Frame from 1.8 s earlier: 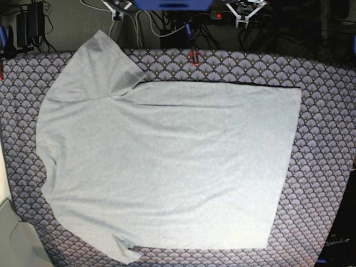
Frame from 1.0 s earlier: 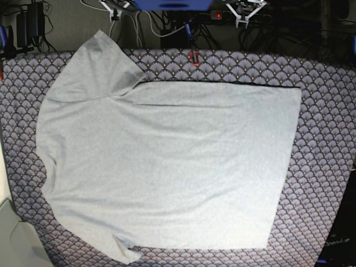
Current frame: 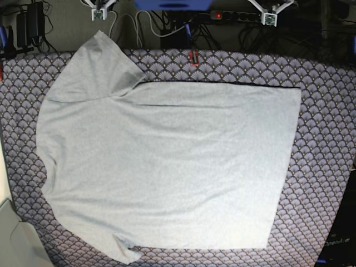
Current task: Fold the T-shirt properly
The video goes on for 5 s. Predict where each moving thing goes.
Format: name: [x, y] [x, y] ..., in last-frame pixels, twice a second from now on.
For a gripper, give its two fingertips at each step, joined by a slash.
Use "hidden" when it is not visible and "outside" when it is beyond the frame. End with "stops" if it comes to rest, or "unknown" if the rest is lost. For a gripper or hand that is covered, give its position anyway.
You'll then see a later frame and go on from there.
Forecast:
robot's left gripper: [258, 17]/[258, 17] [266, 23]/[266, 23] [274, 39]/[274, 39] [289, 60]/[280, 60] [303, 71]/[296, 73] [302, 71]/[294, 73] [302, 70]/[294, 72] [302, 70]/[294, 72] [302, 70]/[294, 72] [302, 71]/[294, 73] [310, 81]/[303, 84]
robot's right gripper: [111, 8]/[110, 8] [89, 22]/[88, 22] [66, 51]/[65, 51] [85, 80]/[76, 80] [73, 81]/[65, 80] [75, 71]/[67, 69] [72, 71]/[65, 69] [75, 68]/[68, 66] [79, 67]/[73, 65] [79, 69]/[78, 68] [76, 70]/[75, 70]

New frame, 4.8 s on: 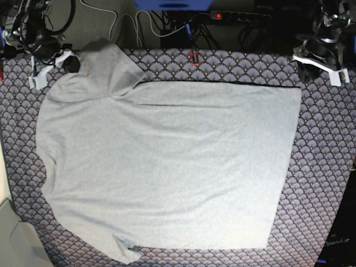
light grey T-shirt: [161, 157] [161, 157] [161, 157] [161, 157] [161, 157] [162, 153] [164, 147] [165, 146] [164, 151] [164, 170] [164, 175]
robot's left gripper: [309, 79]/[301, 81] [313, 83]/[307, 87] [313, 89]/[302, 95] [304, 91]/[293, 98] [295, 94]/[287, 98] [291, 92]/[290, 93] [306, 81]/[305, 81] [311, 81]/[310, 81] [309, 94]/[309, 94] [308, 133]/[307, 133] [305, 156]/[304, 157]
robot's right gripper: [77, 70]/[76, 69] [76, 69]/[75, 69] [77, 69]/[76, 69] [77, 68]/[76, 68] [77, 68]/[76, 68] [72, 71]/[71, 71] [62, 65]/[61, 66] [62, 60]/[60, 60] [52, 79]/[51, 80] [43, 132]/[42, 132] [56, 153]/[55, 153]

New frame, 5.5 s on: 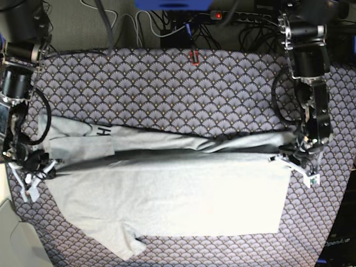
robot's left gripper: [289, 164]/[288, 164] [293, 178]/[292, 178] [289, 187]/[288, 187] [297, 177]/[282, 178] [322, 163]/[292, 168] [325, 139]/[295, 144] [327, 133]/[297, 138] [326, 130]/[296, 135] [320, 131]/[291, 138] [312, 142]/[284, 151] [302, 140]/[274, 150]
robot's right gripper: [54, 176]/[53, 176] [67, 176]/[66, 176] [67, 178]/[66, 178] [68, 175]/[65, 176] [67, 165]/[58, 166] [44, 140]/[36, 140] [55, 125]/[46, 126] [53, 125]/[45, 125] [53, 125]/[45, 125] [55, 125]/[47, 125] [57, 126]/[49, 126]

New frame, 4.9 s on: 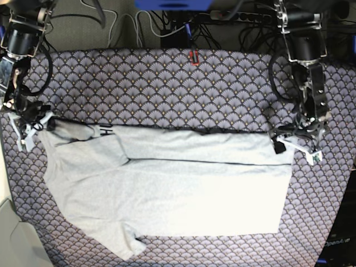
light grey T-shirt: [162, 182] [162, 182] [162, 182] [163, 179] [167, 163] [169, 145] [171, 132] [171, 128] stops
robot's left gripper: [303, 141]/[276, 151] [299, 141]/[281, 148] [289, 144]/[288, 145] [288, 135]/[287, 136] [306, 124]/[304, 125] [307, 105]/[306, 105] [316, 88]/[315, 88] [316, 85]/[315, 86] [330, 84]/[305, 88] [346, 119]/[322, 128] [344, 133]/[321, 144]
robot's right gripper: [56, 125]/[48, 126] [58, 126]/[50, 126] [56, 126]/[50, 126] [56, 114]/[55, 114] [50, 103]/[49, 103] [51, 81]/[50, 81] [45, 76]/[44, 77] [45, 73]/[44, 74] [48, 68]/[35, 71] [15, 111]/[2, 112] [53, 169]/[42, 171]

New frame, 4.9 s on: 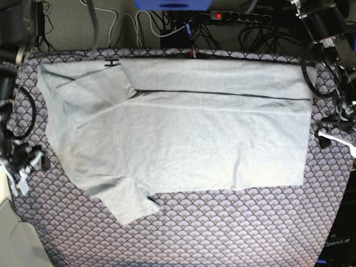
robot's left gripper: [344, 133]/[321, 145] [344, 133]/[321, 144] [342, 132]/[318, 144] [340, 136]/[317, 148] [336, 143]/[312, 154] [332, 146]/[309, 159] [315, 160]/[291, 170] [309, 167]/[286, 176] [309, 166]/[286, 175] [299, 168]/[298, 168] [303, 161]/[301, 162]
robot's right gripper: [48, 164]/[37, 166] [79, 180]/[67, 182] [68, 170]/[56, 170] [70, 165]/[58, 166] [72, 164]/[60, 165] [65, 164]/[64, 164] [65, 165]/[63, 166] [66, 159]/[65, 159] [66, 160]/[65, 160] [66, 160]/[65, 160] [59, 154]/[58, 154]

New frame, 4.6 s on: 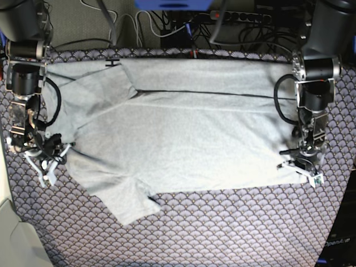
light grey T-shirt: [172, 127] [172, 118] [172, 109] [171, 101] [171, 95] stops
robot's left gripper: [299, 168]/[298, 169] [301, 159]/[300, 160] [312, 145]/[310, 145] [309, 121]/[308, 121] [317, 109]/[315, 109] [315, 101]/[314, 101] [327, 98]/[308, 102] [330, 109]/[308, 113] [321, 103]/[298, 107] [321, 102]/[298, 105] [321, 98]/[299, 102]
robot's right gripper: [66, 160]/[65, 160] [55, 153]/[54, 154] [49, 132]/[47, 133] [42, 111]/[41, 111] [40, 97]/[39, 98] [41, 90]/[39, 90] [36, 87]/[24, 90] [24, 110]/[13, 113] [72, 141]/[62, 148] [110, 144]/[101, 152] [114, 148]/[105, 155]

